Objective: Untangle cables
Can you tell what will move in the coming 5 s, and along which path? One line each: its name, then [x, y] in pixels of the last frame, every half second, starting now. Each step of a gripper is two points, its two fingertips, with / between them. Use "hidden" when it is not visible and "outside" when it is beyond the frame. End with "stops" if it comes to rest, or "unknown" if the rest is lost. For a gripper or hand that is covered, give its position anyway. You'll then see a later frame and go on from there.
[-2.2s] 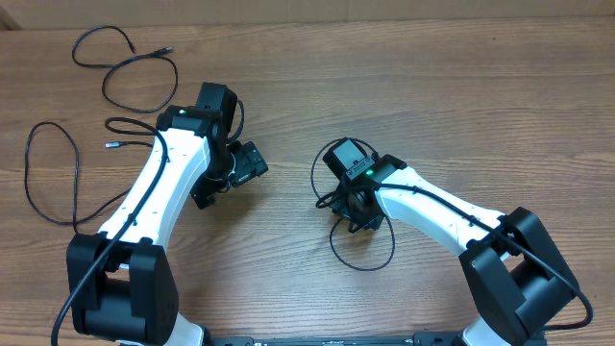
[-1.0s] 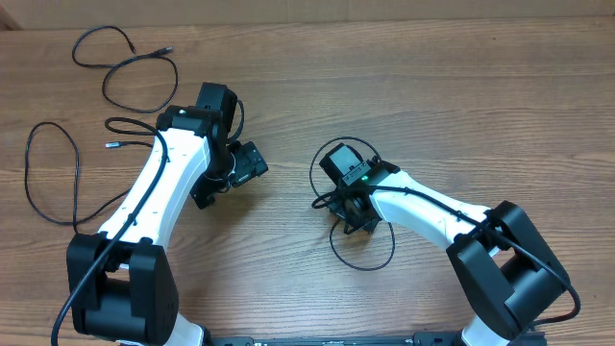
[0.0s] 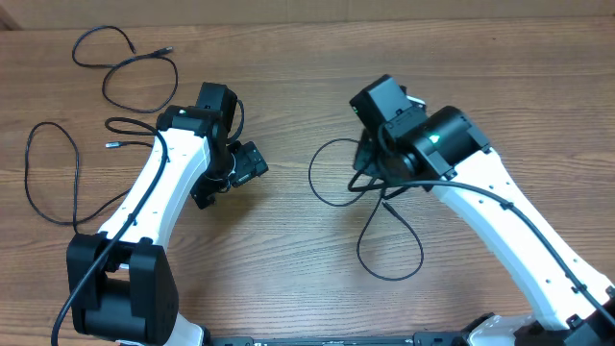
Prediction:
robot's left gripper: [217, 199]/[257, 175] [217, 199]/[257, 175] [217, 199]/[257, 175] [217, 199]/[257, 175] [217, 199]/[257, 175] [217, 199]/[257, 175] [217, 199]/[257, 175] [224, 167]/[262, 142] [266, 155]/[299, 129] [322, 175]/[367, 176] [357, 174]/[396, 180]
robot's right gripper: [383, 163]/[392, 164] [372, 199]/[405, 211] [378, 208]/[395, 214] [381, 210]/[391, 214] [384, 211]/[384, 211] [387, 186]/[387, 186] [386, 180]/[386, 180] [449, 159]/[490, 189] [503, 157]/[539, 197] [510, 156]/[545, 197] [510, 156]/[545, 197]

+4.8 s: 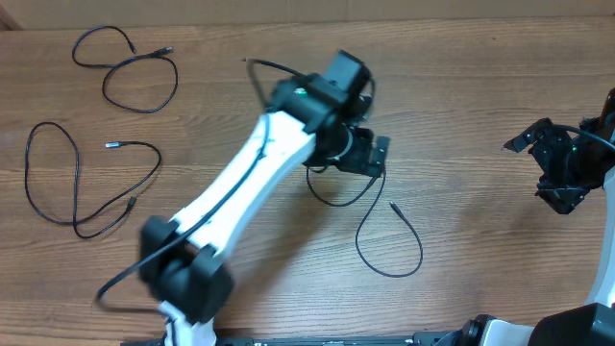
thin black cable: [365, 201] [365, 201] [365, 201] [365, 201] [365, 201] [365, 201] [363, 200] [367, 196] [374, 188] [375, 172] [370, 155]
robot's left gripper: [335, 162]/[383, 169] [364, 196]/[394, 202] [366, 201]/[391, 208] [374, 186]/[393, 191] [373, 189]/[388, 193] [380, 189]/[380, 189] [380, 190]/[380, 190] [387, 182]/[387, 182] [403, 159]/[403, 159] [421, 122]/[422, 122] [397, 96]/[397, 96]

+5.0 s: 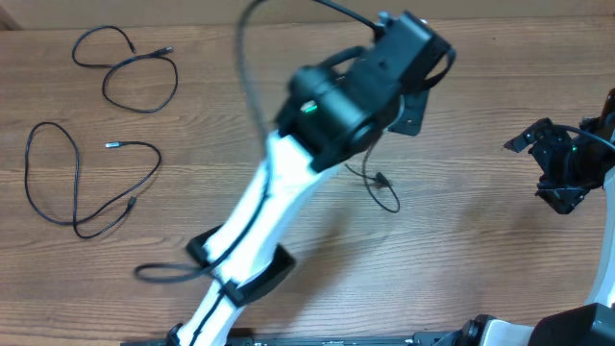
thin black cable: [370, 155] [331, 208] [323, 218] stops
robot's left gripper: [397, 96]/[397, 96] [324, 86]/[324, 86] [315, 122]/[315, 123] [344, 158]/[365, 167] [334, 168]/[369, 190] [316, 172]/[347, 190] [326, 193]/[353, 206] [313, 199]/[343, 217] [324, 200]/[347, 209] [321, 199]/[345, 209] [325, 205]/[343, 213]

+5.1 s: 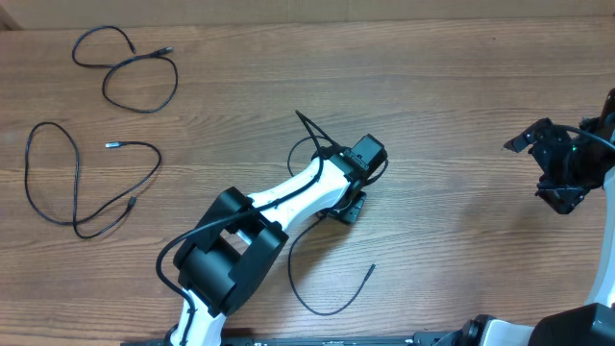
thin black cable: [323, 218] [323, 218] [321, 221] [338, 209] [367, 188] [394, 170] [395, 132] [408, 140] [406, 138] [412, 144] [405, 152]
robot's left gripper: [325, 205]/[343, 213] [336, 201]/[342, 204] [335, 205]/[336, 205] [371, 167]/[371, 167] [420, 151]/[420, 151] [436, 120]/[436, 120] [413, 60]/[413, 60] [434, 56]/[434, 56] [439, 57]/[439, 57] [449, 71]/[450, 70] [448, 75]/[450, 70]
robot's right gripper: [510, 156]/[545, 197] [510, 156]/[545, 197] [510, 156]/[545, 197] [510, 156]/[545, 197] [510, 155]/[545, 196] [472, 142]/[494, 181] [463, 137]/[477, 158] [431, 125]/[441, 121] [426, 104]/[429, 101] stops

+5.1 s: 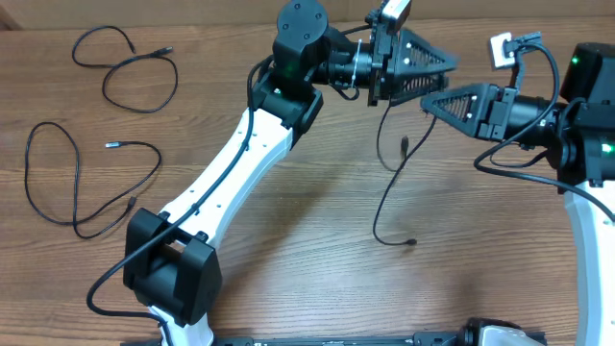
thin black cable: [404, 154] [399, 155] [397, 154] [394, 153] [391, 152] [389, 151] [391, 143] [386, 126] [357, 127] [336, 154] [285, 174]
robot's left gripper: [446, 80]/[452, 65] [419, 70]/[428, 49] [434, 84]/[443, 67] [440, 85]/[444, 76] [439, 84]/[443, 76] [436, 79]/[438, 75] [435, 76]/[435, 76] [428, 64]/[428, 63] [388, 48]/[388, 48] [339, 112]/[339, 112] [289, 123]/[290, 123]
robot's right gripper: [424, 103]/[424, 103] [418, 107]/[418, 107] [416, 105]/[416, 105] [404, 109]/[404, 109] [406, 104]/[406, 104] [407, 101]/[407, 101] [405, 101]/[409, 101] [400, 114]/[420, 123] [410, 129]/[437, 139] [419, 134]/[455, 148] [422, 139]/[459, 155]

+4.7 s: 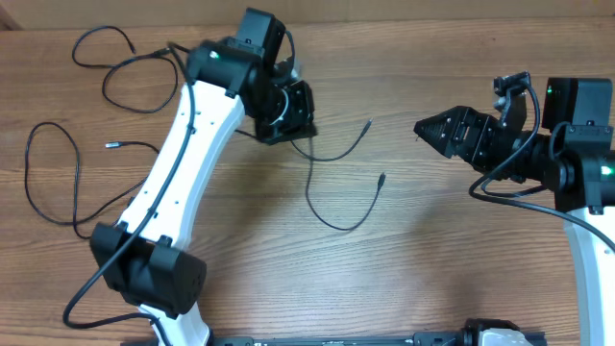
thin black cable: [331, 166] [255, 179] [201, 191] [256, 195] [248, 211] [219, 229] [199, 239] [185, 244] [170, 247] [160, 249] [156, 249]
robot's left gripper: [316, 132]/[316, 132] [262, 118]/[262, 118] [233, 134]/[233, 134] [262, 151]/[262, 151] [239, 174]/[239, 174] [190, 179]/[190, 179] [138, 200]/[138, 200] [114, 226]/[114, 226] [80, 251]/[81, 250] [49, 258]/[49, 257] [32, 279]/[50, 241]
robot's right gripper: [422, 136]/[459, 150] [422, 143]/[460, 159] [423, 145]/[462, 161] [424, 146]/[463, 162] [425, 148]/[464, 165] [425, 149]/[464, 166] [425, 148]/[464, 165] stops

